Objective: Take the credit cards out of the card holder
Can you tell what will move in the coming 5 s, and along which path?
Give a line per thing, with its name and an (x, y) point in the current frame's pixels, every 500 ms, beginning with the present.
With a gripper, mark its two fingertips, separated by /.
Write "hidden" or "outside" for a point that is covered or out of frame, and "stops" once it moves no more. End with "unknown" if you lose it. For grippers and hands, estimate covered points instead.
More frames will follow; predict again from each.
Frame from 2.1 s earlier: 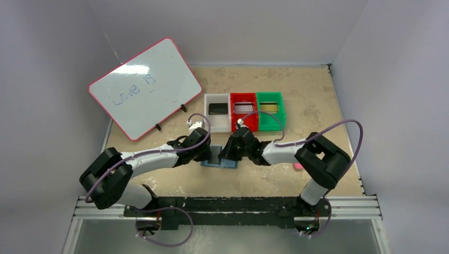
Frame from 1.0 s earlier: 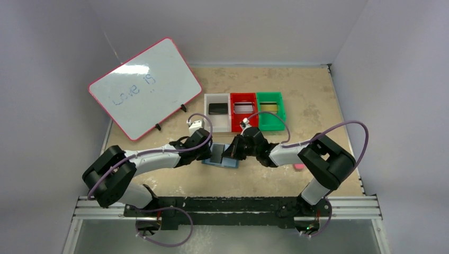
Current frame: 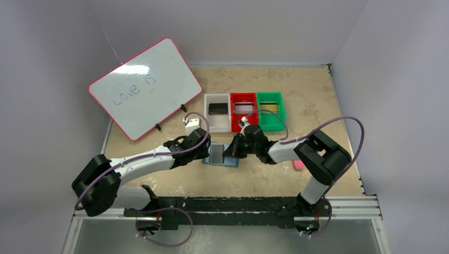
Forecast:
robot's left gripper: (203, 151)/(206, 151) (213, 155)/(214, 155) (211, 154)/(211, 154) (211, 153)/(211, 153) (211, 152)/(211, 152) (209, 153)/(211, 153) (215, 156)/(215, 156) stops

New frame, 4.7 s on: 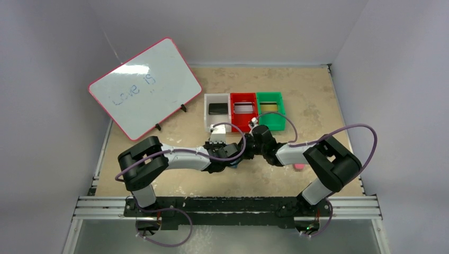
first black credit card: hidden hidden hidden hidden (239, 150) (244, 148) (248, 145) (248, 140) (243, 128) (237, 116) (229, 105)
robot's left gripper: (213, 154)/(213, 154) (214, 154)/(214, 154) (214, 154)/(214, 154) (214, 154)/(214, 154) (214, 158)/(214, 158) (219, 159)/(219, 159) (224, 157)/(225, 157) (226, 152)/(227, 152) (183, 133)/(198, 128) (151, 133)/(169, 125) (141, 135)/(157, 125)
robot's right gripper: (229, 152)/(229, 152) (229, 153)/(231, 154) (228, 153)/(228, 153) (235, 152)/(235, 152) (239, 151)/(239, 151) (241, 148)/(241, 148) (248, 143)/(248, 143) (252, 143)/(252, 143) (249, 137)/(249, 137) (239, 122)/(239, 122) (232, 103)/(232, 103)

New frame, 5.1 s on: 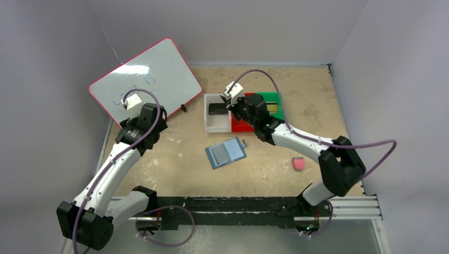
first black credit card: (225, 102) hidden hidden hidden hidden (220, 109) stops
robot's left gripper: (139, 134)/(156, 123) (135, 134)/(152, 122) (135, 134)/(152, 122) (135, 134)/(152, 122) (135, 134)/(152, 123) (137, 134)/(153, 123) (139, 135)/(156, 124) (139, 135)/(156, 124) (140, 135)/(156, 124) (154, 133)/(170, 125) (207, 148)/(219, 144)
robot's right gripper: (228, 102)/(228, 102) (219, 105)/(219, 105) (219, 104)/(219, 104) (219, 106)/(220, 102) (216, 105)/(219, 96) (217, 110)/(228, 104) (209, 150)/(222, 146) (212, 155)/(223, 152) (210, 157)/(218, 155) (215, 155)/(222, 155) (218, 155)/(223, 157)

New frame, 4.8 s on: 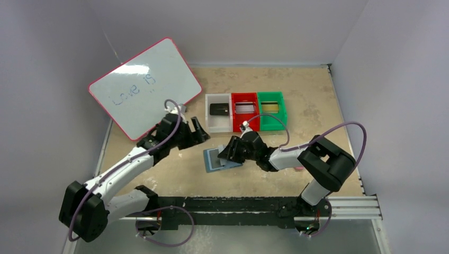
second black credit card: (215, 159) (217, 159) (218, 160) (220, 160) (220, 160) (220, 160) (219, 160) (219, 159) (220, 159) (222, 158) (225, 156)
robot's left gripper: (195, 142)/(208, 136) (213, 152)/(223, 146) (220, 149)/(228, 144) (233, 149)/(241, 144) (229, 146)/(239, 142) (206, 146)/(215, 143) (209, 157)/(215, 156) stops
robot's right gripper: (217, 155)/(222, 157) (219, 155)/(224, 157) (219, 155)/(227, 158) (232, 153)/(239, 155) (244, 154)/(249, 156) (227, 152)/(231, 153) (223, 156)/(226, 156) (222, 158)/(223, 158) (222, 158)/(222, 158) (226, 157)/(226, 157) (229, 156)/(229, 156)

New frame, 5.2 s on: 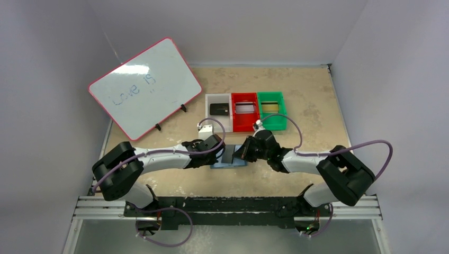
robot's left gripper: (212, 158)/(212, 158) (211, 154)/(214, 154) (223, 156)/(224, 156) (220, 155)/(220, 155) (219, 155)/(219, 154) (219, 154)/(219, 154) (218, 154)/(220, 154) (224, 154)/(226, 154) (221, 154)/(221, 154) stops

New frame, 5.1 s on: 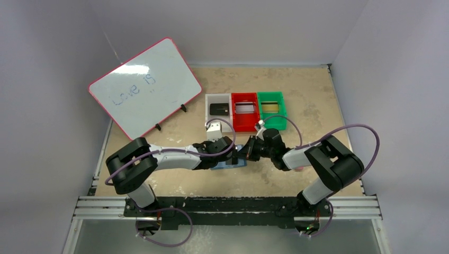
second black credit card: (232, 155) (232, 155) (232, 154) (232, 154) (233, 154) (234, 154) (234, 154) (235, 153) (237, 152) (229, 150) (231, 138)
robot's left gripper: (221, 153)/(221, 153) (210, 155)/(213, 155) (218, 160)/(221, 160) (221, 159)/(222, 159) (221, 155)/(222, 155) (227, 156)/(227, 156) (226, 157)/(227, 157) (218, 157)/(219, 156) (210, 149)/(216, 148) (188, 143)/(200, 141) (158, 134)/(176, 127)
robot's right gripper: (235, 154)/(235, 154) (235, 154)/(235, 154) (235, 154)/(235, 154) (235, 153)/(235, 153) (236, 153)/(236, 153) (237, 153)/(237, 153) (236, 153)/(236, 153) (243, 148)/(243, 148) (242, 146)/(242, 146) (230, 150)/(230, 150) (232, 138)/(232, 138)

